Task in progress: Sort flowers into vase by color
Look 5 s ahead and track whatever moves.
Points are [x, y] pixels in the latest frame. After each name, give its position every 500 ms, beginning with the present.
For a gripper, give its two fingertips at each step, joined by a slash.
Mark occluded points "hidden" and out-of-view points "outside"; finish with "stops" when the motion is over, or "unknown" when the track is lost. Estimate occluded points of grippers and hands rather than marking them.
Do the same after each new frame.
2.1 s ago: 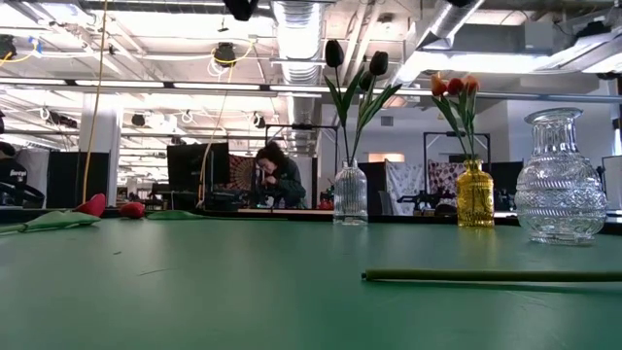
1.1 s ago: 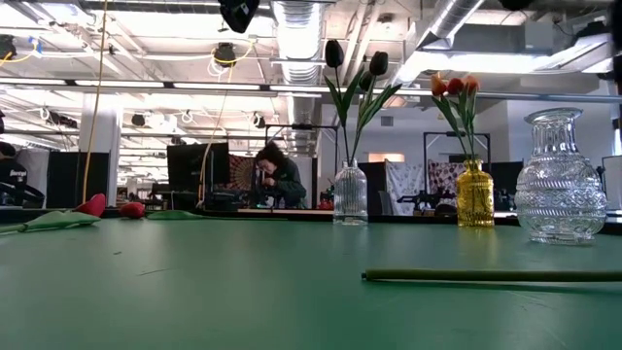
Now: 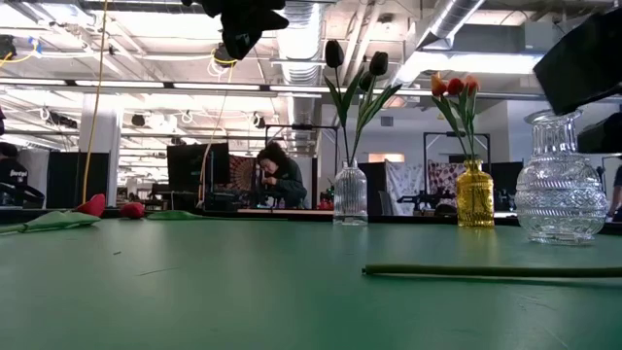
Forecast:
red tulip with green stem: [505, 271] hidden [522, 53] [407, 15] [379, 23] [374, 21] [355, 19] [355, 17] [355, 5] [335, 13] hidden
robot's left gripper: [285, 24]/[282, 9] [284, 25]/[281, 10] [280, 22]/outside outside outside [310, 8]/outside [307, 8]/outside outside [307, 6]/[307, 6] [323, 16]/[323, 16] outside
robot's right gripper: outside outside [467, 37]/[466, 37] [374, 10]/[372, 8] [363, 26]/[363, 26] [350, 20]/[349, 19] [332, 18]/[331, 16] [332, 18]/[331, 17] [339, 20]/[330, 12] outside outside

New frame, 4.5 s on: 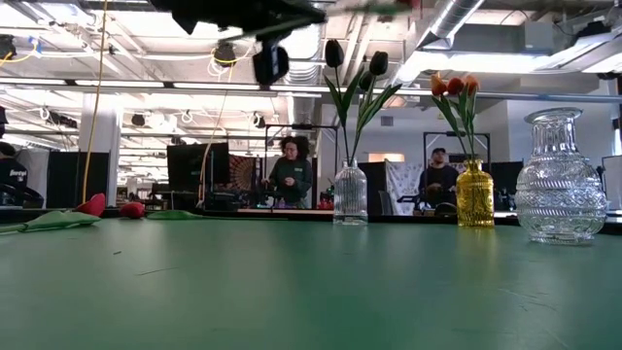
red tulip with green stem: [335, 13] hidden hidden hidden hidden hidden hidden [519, 38] [525, 58] [523, 71] [521, 80]
robot's left gripper: [323, 16]/[323, 16] outside outside outside outside outside outside [314, 22]/outside [314, 24]/outside [314, 24]/outside [311, 29]/[313, 1]
robot's right gripper: outside outside outside outside outside outside outside outside [498, 17]/[498, 19] [505, 59]/[505, 63] [544, 52]/[536, 75]

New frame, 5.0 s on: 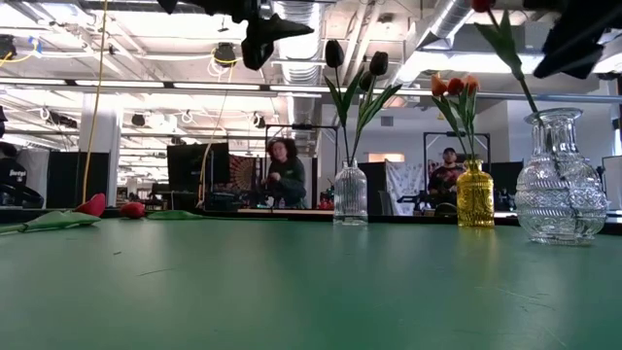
red tulip with green stem: [56, 219] [56, 219] [56, 219] [56, 219] [56, 219] [56, 219] [80, 216] [161, 148] [228, 51] hidden hidden
robot's left gripper: [311, 29]/[313, 1] [266, 103]/[271, 89] [140, 147]/[147, 140] [59, 147]/[72, 146] outside outside outside/[4, 237] [106, 170]/[106, 170] outside outside outside
robot's right gripper: [544, 52]/[536, 75] [596, 22]/[590, 52] outside outside outside outside outside outside outside outside outside

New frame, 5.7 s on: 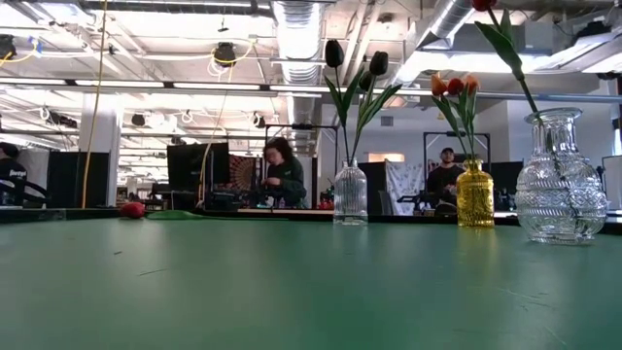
red tulip with green stem: hidden hidden hidden hidden hidden hidden hidden [560, 29] [537, 55] [536, 61] [535, 68]
robot's left gripper: outside outside outside outside outside outside outside outside outside [276, 16]/outside [254, 60]/[260, 48]
robot's right gripper: outside outside outside outside outside outside outside outside outside [515, 2]/[513, 6] outside/[518, 9]

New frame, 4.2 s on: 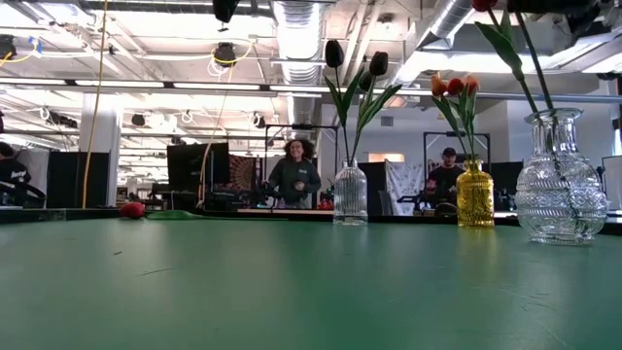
red tulip with green stem: [535, 60] [536, 62] [534, 72] [537, 74] [540, 77] stops
red tulip with green stem: [178, 215] [178, 215] [178, 215] [178, 215] [178, 215] [178, 215] [180, 215] [182, 189] [197, 103] [211, 34] hidden
robot's left gripper: outside [264, 44]/[270, 29] [251, 68]/[256, 58] [232, 103]/[238, 98] [216, 172]/[222, 172] [211, 213]/[216, 214] [203, 215]/[204, 219] [201, 210]/[201, 210] [240, 99]/[240, 99] outside outside
robot's right gripper: [511, 2]/[511, 3] [518, 1]/[516, 6] outside/[522, 18] outside/[538, 1] outside outside outside outside outside outside outside

